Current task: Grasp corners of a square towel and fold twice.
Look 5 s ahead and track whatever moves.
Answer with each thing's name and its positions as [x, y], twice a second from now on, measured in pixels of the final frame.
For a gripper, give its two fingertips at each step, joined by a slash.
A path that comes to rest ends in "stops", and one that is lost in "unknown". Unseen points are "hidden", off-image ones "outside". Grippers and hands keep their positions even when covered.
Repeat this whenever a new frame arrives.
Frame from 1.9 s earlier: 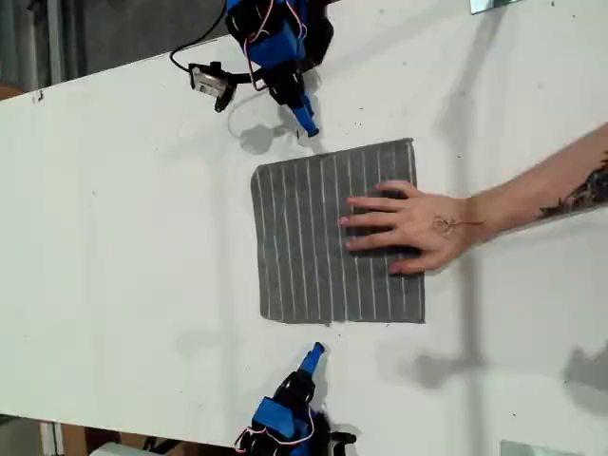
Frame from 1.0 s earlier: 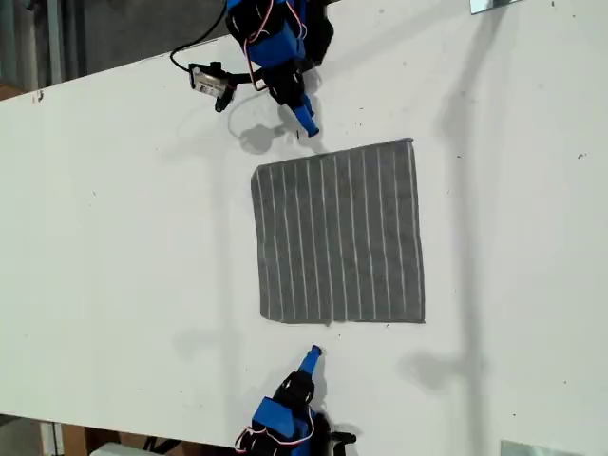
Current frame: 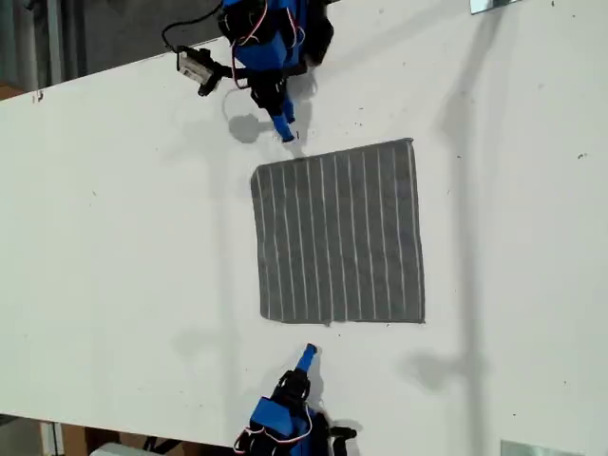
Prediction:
robot's left gripper: [313, 347]/[310, 350] [305, 344]/[305, 349] [302, 343]/[305, 349] [302, 334]/[301, 344] [300, 332]/[300, 343] [301, 333]/[301, 344] [308, 332]/[308, 346] [367, 316]/[358, 336] [403, 323]/[391, 341] [416, 314]/[403, 331] [422, 300]/[419, 304]
robot's right gripper: [291, 119]/[288, 133] [278, 119]/[273, 133] [292, 121]/[291, 129] [334, 142]/[345, 159] [392, 137]/[410, 155] [392, 145]/[409, 161] [393, 149]/[394, 150] stops

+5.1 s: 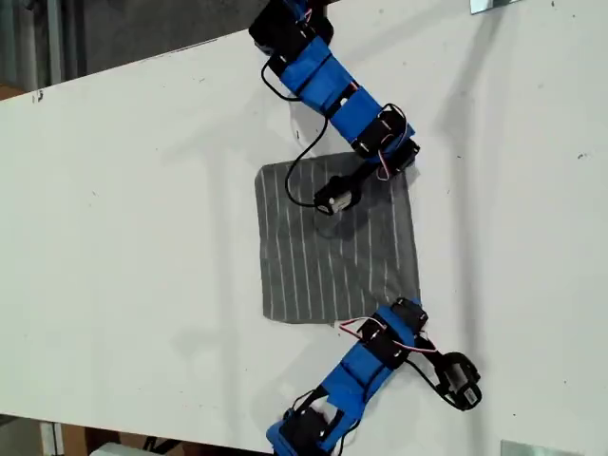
grey striped towel: [338, 237] [338, 237] [346, 237] [323, 239] [303, 244] [291, 247] [285, 248] [287, 249] [292, 249] stops
robot's left gripper: [424, 299]/[423, 300] [428, 296]/[428, 297] [411, 292]/[411, 292] [339, 281]/[339, 282] [287, 305]/[287, 305] [265, 313]/[265, 314] [259, 310]/[259, 310] [285, 312]/[285, 313] [303, 312]/[303, 312] [303, 311]/[301, 319] [277, 322]/[276, 332]
robot's right gripper: [393, 153]/[394, 153] [396, 151]/[396, 152] [380, 145]/[380, 146] [316, 164]/[316, 165] [269, 174]/[270, 174] [252, 176]/[252, 177] [250, 170]/[250, 170] [275, 167]/[275, 168] [299, 165]/[299, 166] [300, 163]/[309, 181] [283, 158]/[294, 181]

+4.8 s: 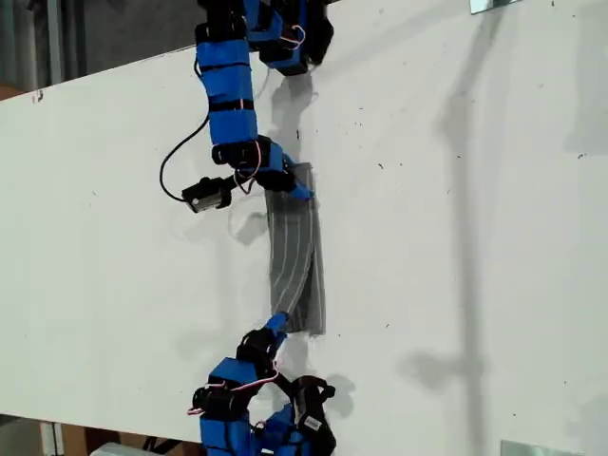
grey striped towel: [295, 249] [295, 251] [295, 251] [294, 228] [291, 198] [289, 202] [287, 226] [289, 253] [292, 263] [296, 269] [296, 244]
robot's left gripper: [284, 317]/[282, 327] [281, 324]/[279, 333] [282, 334]/[282, 344] [276, 346]/[278, 356] stops
robot's right gripper: [289, 162]/[301, 185] [281, 157]/[291, 181] [285, 153]/[296, 178] [289, 143]/[291, 147] [286, 115]/[287, 116] [273, 146]/[273, 147] [269, 203]/[269, 204] [263, 231]/[264, 232] [281, 245]/[281, 246] [282, 261]/[283, 262] [275, 184]/[275, 185]

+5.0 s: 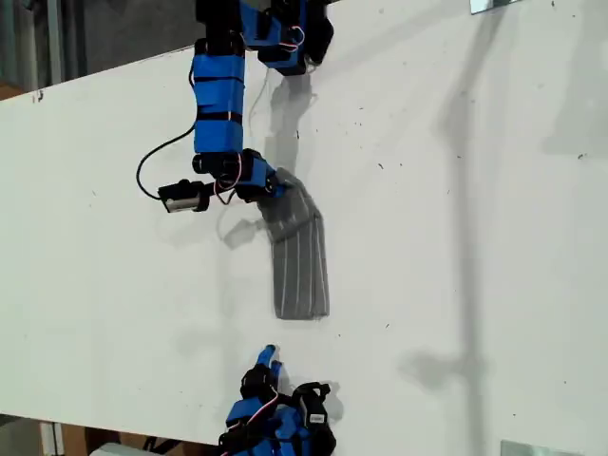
grey striped towel: [296, 244] [295, 177] [293, 175] [297, 184] [300, 194] [303, 201] stops
robot's right gripper: [275, 184]/[275, 185] [262, 112]/[262, 113] [257, 127]/[257, 128] [271, 172]/[271, 173] [277, 202]/[277, 202] [297, 208]/[297, 208] [299, 214]/[307, 226] [284, 220]/[293, 232] [272, 197]/[279, 209] [290, 140]/[292, 152] [305, 120]/[303, 134]

